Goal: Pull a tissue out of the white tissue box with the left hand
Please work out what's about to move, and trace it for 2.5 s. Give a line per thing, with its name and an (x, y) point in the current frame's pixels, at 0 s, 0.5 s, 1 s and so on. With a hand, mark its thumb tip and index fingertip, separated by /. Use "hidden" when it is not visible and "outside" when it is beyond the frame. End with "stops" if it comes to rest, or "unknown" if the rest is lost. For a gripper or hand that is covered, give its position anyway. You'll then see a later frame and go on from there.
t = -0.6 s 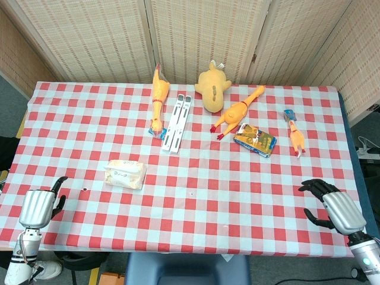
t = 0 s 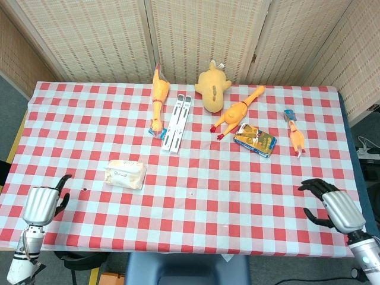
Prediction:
white tissue: (122, 167) (122, 167) (121, 168) (119, 168) (101, 161) (65, 163)
left robot hand: (68, 194)/(71, 176) (95, 183)/(102, 163) (103, 173)/(108, 159) (101, 166)/(103, 160) (76, 163)/(77, 156) (40, 174)/(39, 166)

